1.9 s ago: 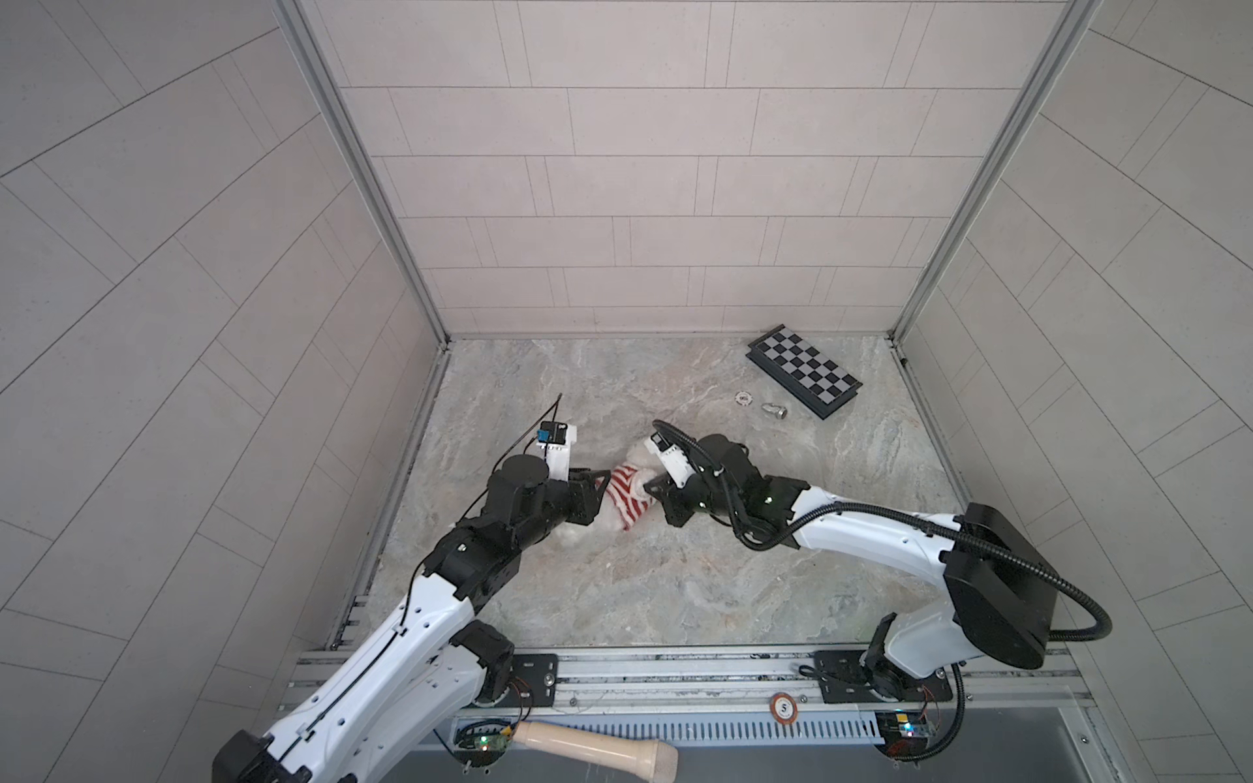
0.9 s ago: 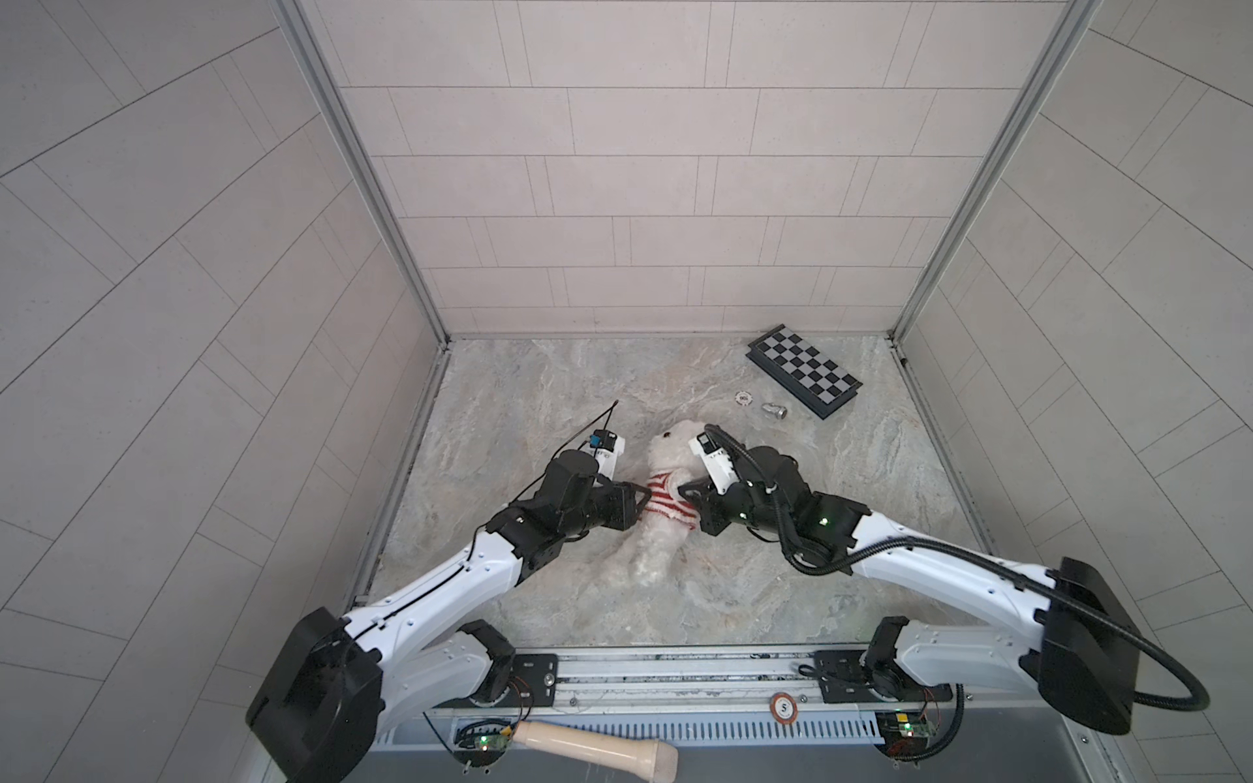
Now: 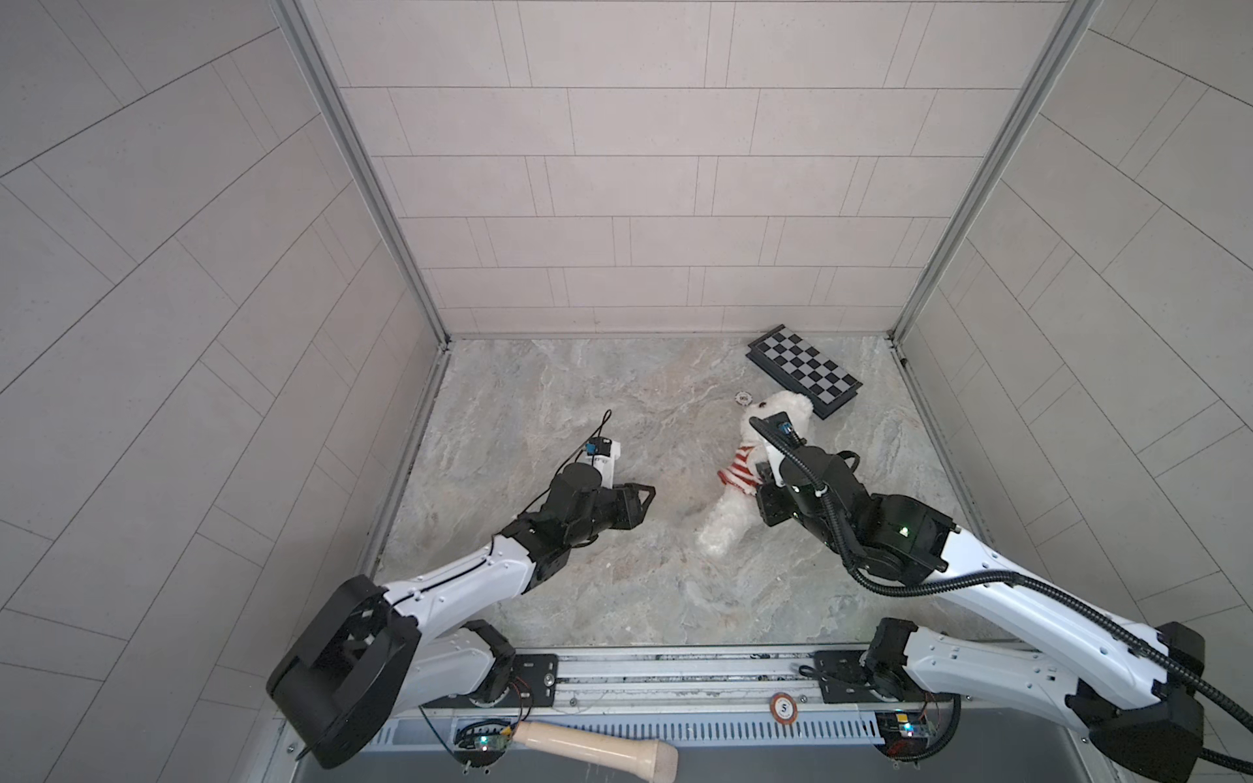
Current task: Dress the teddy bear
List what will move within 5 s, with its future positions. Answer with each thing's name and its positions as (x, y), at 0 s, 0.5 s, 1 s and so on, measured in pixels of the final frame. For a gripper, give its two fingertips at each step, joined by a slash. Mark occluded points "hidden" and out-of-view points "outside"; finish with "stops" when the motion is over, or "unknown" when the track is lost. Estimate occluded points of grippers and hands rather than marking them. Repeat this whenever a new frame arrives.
white teddy bear: (748, 472) (685, 493) (668, 490) (671, 493) (671, 493) (671, 494) (671, 495) (700, 500) (686, 516) (677, 521) (673, 522)
red and white striped sweater: (750, 472) (693, 484) (666, 483) (670, 482) (670, 482) (671, 482) (673, 483) (707, 492) (694, 502) (684, 502) (679, 500)
left gripper: (656, 487)/(648, 503) (630, 484)/(621, 505) (624, 493)/(612, 515) (645, 490)/(638, 512) (742, 495)/(724, 522) (737, 494)/(720, 517) (733, 493)/(715, 512) (725, 468)/(715, 485) (687, 476)/(679, 490) (673, 480)/(665, 493) (666, 480)/(658, 493)
right gripper: (756, 466)/(760, 484) (709, 478)/(713, 493) (690, 468)/(694, 484) (712, 475)/(718, 488) (785, 464)/(793, 490) (788, 466)/(796, 492) (791, 468)/(798, 495) (762, 463)/(745, 480) (737, 481)/(719, 505) (719, 488)/(705, 510) (706, 492)/(696, 512)

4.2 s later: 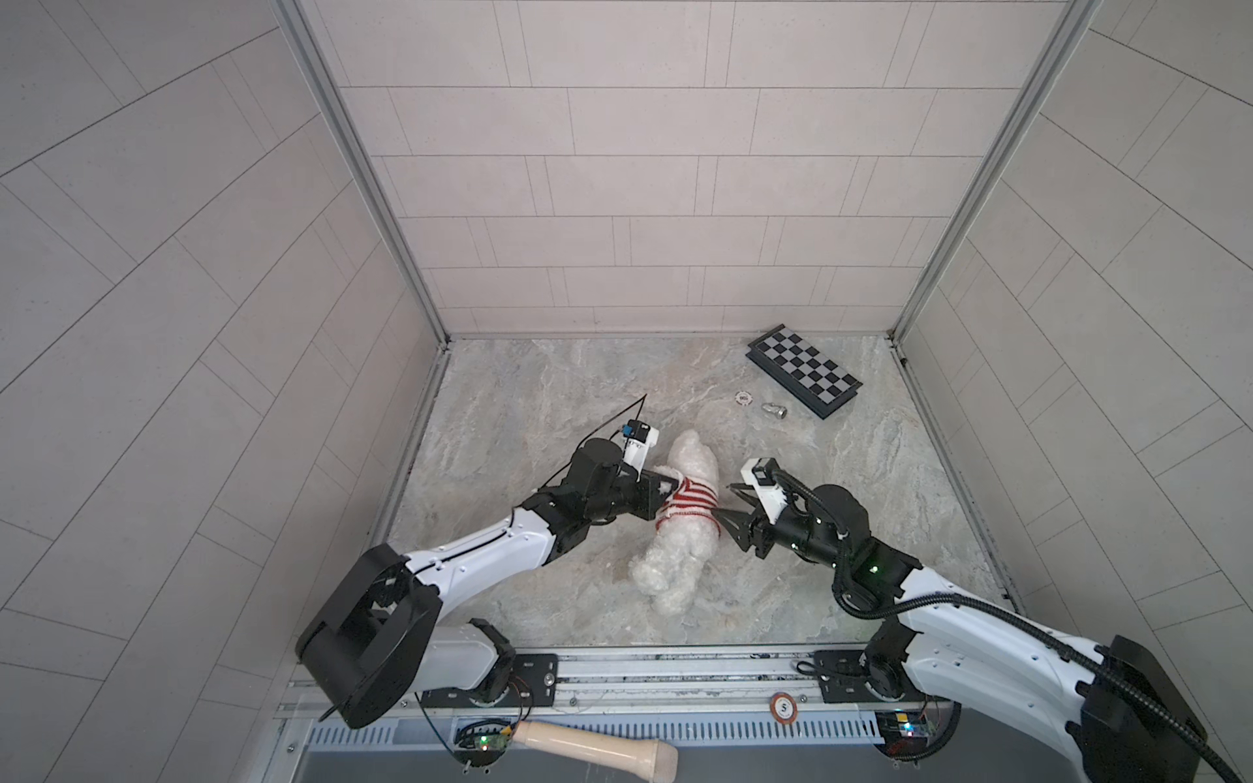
white teddy bear: (679, 521) (675, 522) (671, 523) (668, 526) (659, 533) (652, 538) (650, 539) (650, 540) (643, 538) (635, 535) (632, 531)
red and white striped sweater: (687, 503) (682, 501) (677, 499) (676, 504) (671, 514) (665, 518) (664, 518) (664, 521) (658, 523) (652, 526) (647, 524)
left gripper: (677, 480)/(670, 493) (671, 480)/(663, 493) (664, 480)/(656, 493) (661, 481)/(653, 496) (657, 485)/(650, 501) (652, 489)/(645, 504) (649, 491)/(641, 507) stops
right gripper: (728, 485)/(711, 509) (715, 489)/(702, 511) (701, 493)/(693, 513) (701, 508)/(694, 523) (694, 532)/(685, 547) (690, 545)/(681, 560) (693, 543)/(684, 560) (697, 538)/(689, 556) (690, 546)/(682, 563) (682, 553)/(674, 571) (675, 538)/(668, 554)

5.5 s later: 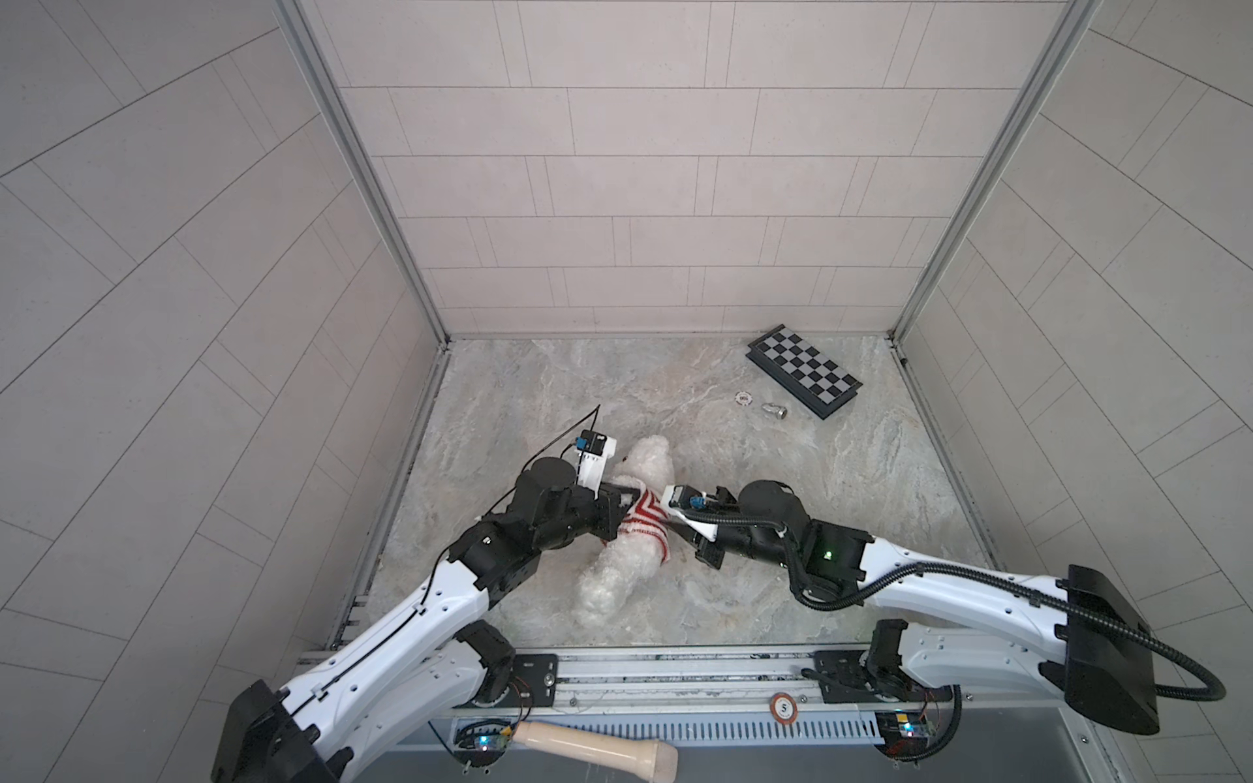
white teddy bear: (630, 527) (629, 523) (629, 524) (630, 524) (629, 526) (626, 529) (629, 527) (598, 524) (592, 527) (631, 537) (654, 538)
red and white striped sweater: (642, 521) (640, 515) (640, 517) (640, 518) (639, 520) (638, 523) (638, 523) (608, 519) (602, 520) (641, 528) (654, 527)
left gripper: (640, 491)/(630, 509) (638, 487)/(629, 507) (638, 487)/(629, 506) (638, 487)/(629, 505) (638, 488)/(628, 506) (636, 489)/(626, 507) (636, 489)/(626, 507) (615, 492)/(608, 512) (622, 497)/(615, 519) (667, 501)/(658, 525) (646, 484)/(638, 505)
right gripper: (668, 509)/(662, 521) (654, 519)/(646, 533) (654, 521)/(646, 533) (654, 524)/(646, 534) (654, 531)/(646, 541) (654, 542)/(646, 552) (658, 544)/(650, 554) (686, 514)/(676, 528) (714, 489)/(700, 507) (731, 480)/(712, 500) (707, 484)/(687, 505)

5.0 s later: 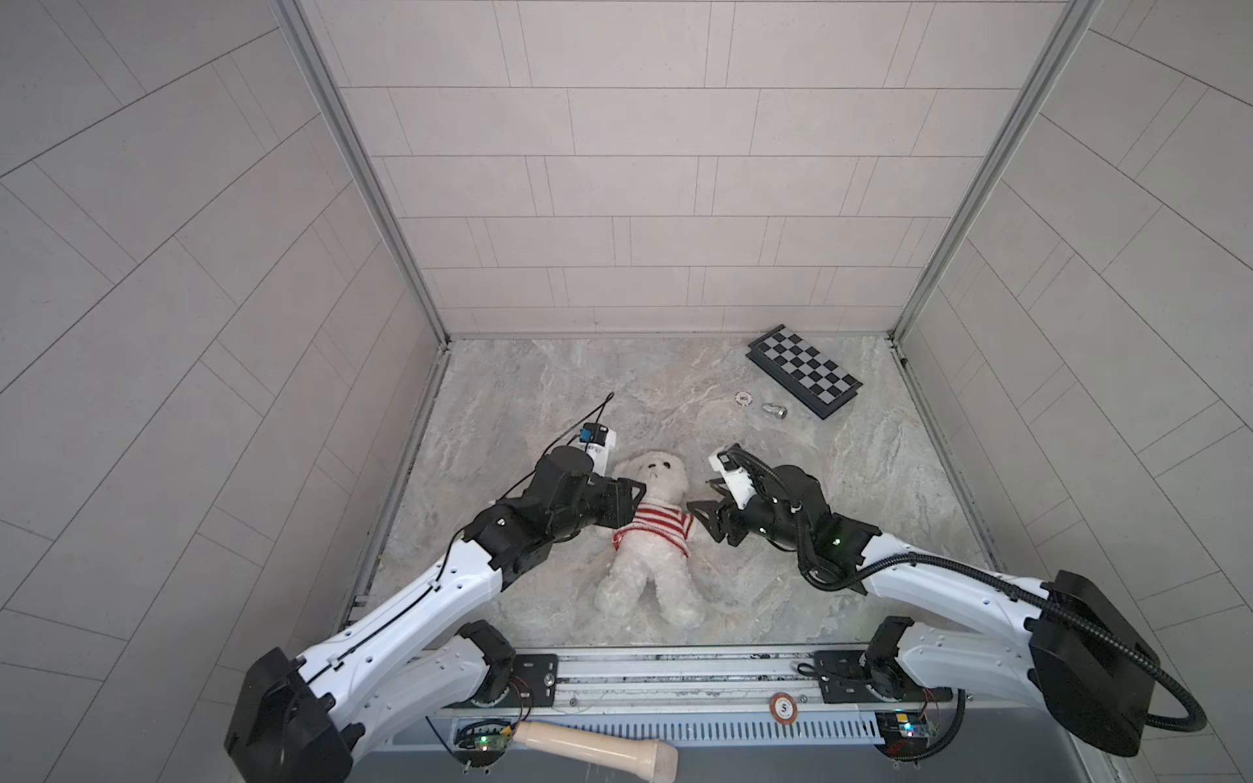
left gripper: (646, 484)/(638, 505) (646, 518)/(638, 536) (656, 538)/(645, 555) (653, 538)/(642, 555) (639, 526)/(628, 545) (629, 521)/(617, 542) (623, 520)/(614, 538) stops
right gripper: (707, 484)/(687, 505) (679, 502)/(664, 522) (678, 521)/(665, 538) (687, 536)/(679, 548) (693, 538)/(685, 550) (695, 538)/(687, 550) (695, 538)/(687, 550) (698, 535)/(690, 549) (671, 533)/(663, 546) (641, 533)/(633, 545) (648, 538)/(642, 549)

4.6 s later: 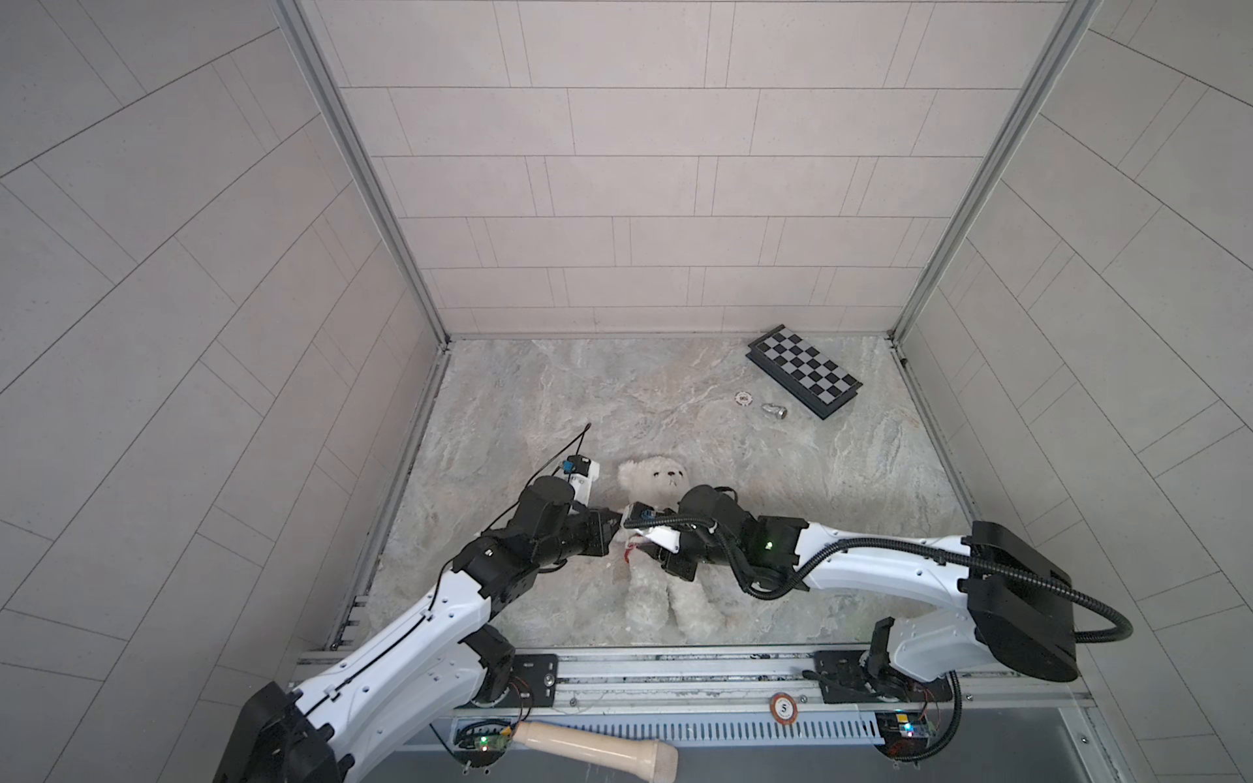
right gripper: (642, 534)/(634, 546) (650, 539)/(644, 551) (660, 545)/(656, 557) (676, 556)/(672, 568) (666, 552)/(661, 564) (665, 547)/(659, 559) (680, 546)/(674, 558) (683, 549)/(677, 560) (683, 554)/(680, 567) (679, 570)/(676, 584) (678, 566)/(675, 580)

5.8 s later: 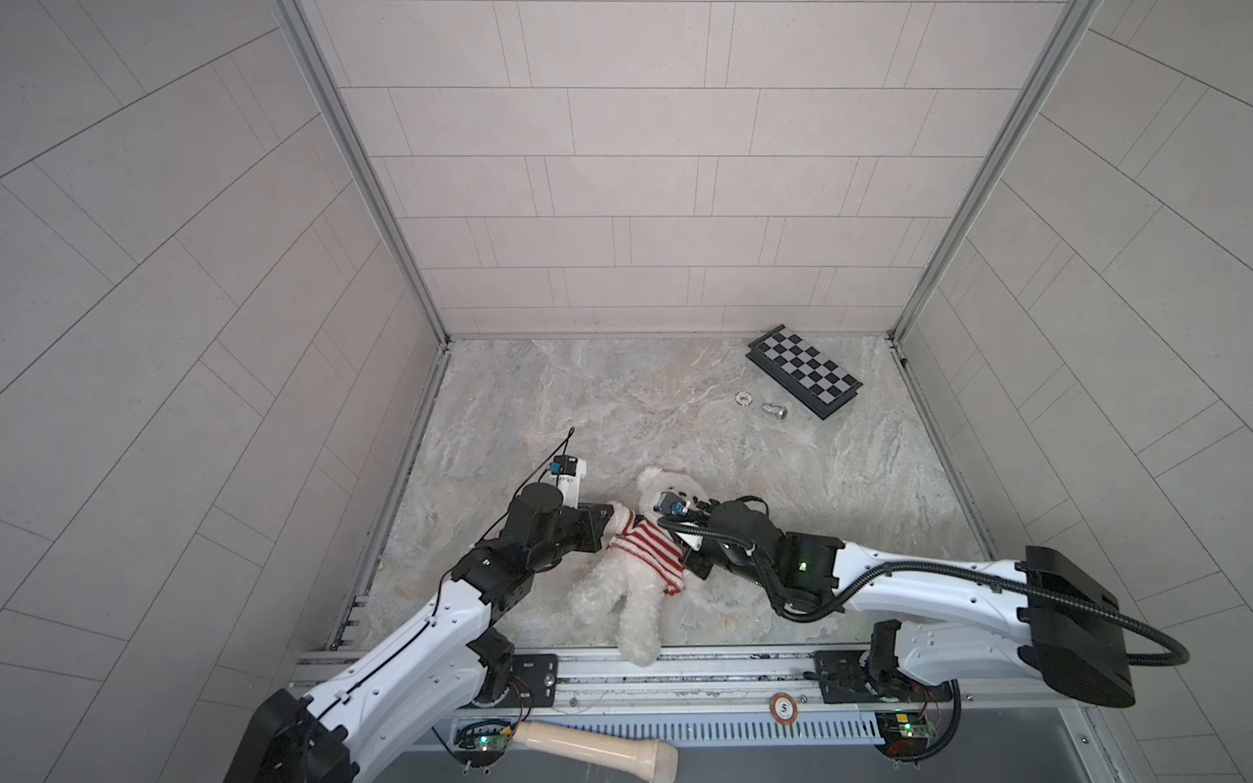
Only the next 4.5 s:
right gripper: (679, 538)/(679, 554) (648, 552)/(648, 566) (671, 519)/(675, 536) (682, 548)/(682, 562) (670, 535)/(672, 550) (644, 532)/(647, 547) (641, 543)/(643, 556) (649, 549)/(647, 561) (658, 544)/(656, 557) (668, 530)/(671, 546)

